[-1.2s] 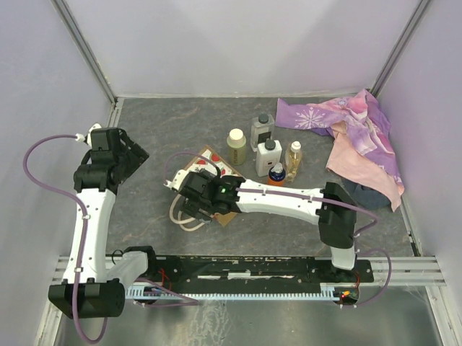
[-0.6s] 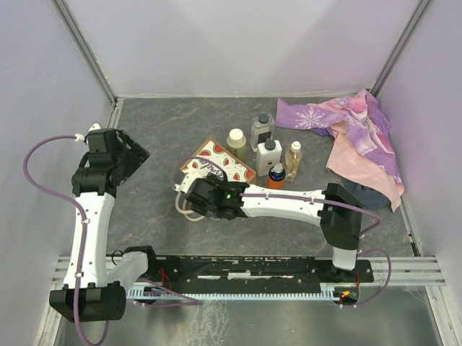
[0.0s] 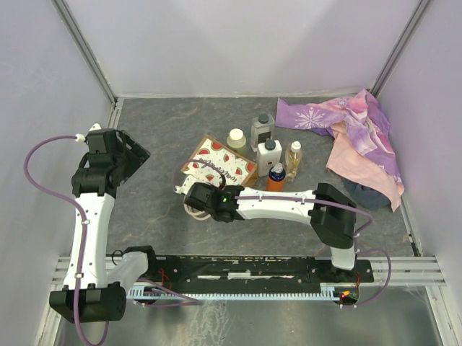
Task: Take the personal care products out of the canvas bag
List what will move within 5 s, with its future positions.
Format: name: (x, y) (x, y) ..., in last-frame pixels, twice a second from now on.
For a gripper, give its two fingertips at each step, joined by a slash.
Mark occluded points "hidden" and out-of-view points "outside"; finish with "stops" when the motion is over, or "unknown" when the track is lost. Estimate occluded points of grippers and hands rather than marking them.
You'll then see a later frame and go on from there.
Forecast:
watermelon-print canvas bag: (218, 172) (220, 173) (220, 173) (221, 173) (227, 169) (226, 174) (226, 174) (226, 175) (221, 177) (210, 184) (224, 205)
robot's right gripper: (224, 197)/(224, 197) (217, 165)/(217, 165) (211, 200)/(224, 182) (215, 193)/(223, 180) (219, 179)/(219, 179) (207, 175)/(223, 159) (214, 192)/(227, 171) (218, 192)/(225, 173) (214, 173)/(214, 173) (222, 162)/(222, 162) (222, 185)/(222, 185)

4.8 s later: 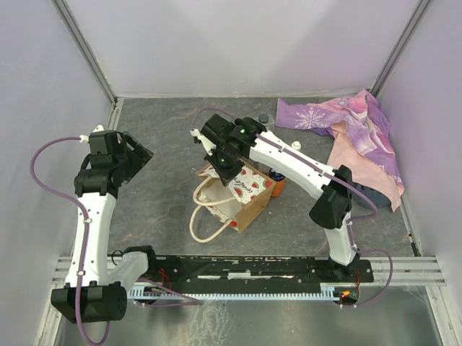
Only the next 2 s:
watermelon-print canvas bag: (234, 197) (209, 218) (220, 214) (220, 204) (220, 206)
robot's left gripper: (137, 168)/(151, 153) (137, 168)/(152, 153) (139, 169)/(153, 154) (142, 170)/(155, 156) (149, 169)/(162, 156)
robot's right gripper: (224, 184)/(224, 184) (219, 196)/(219, 196) (227, 196)/(229, 195) (225, 176)/(246, 164) (260, 136)/(286, 130)

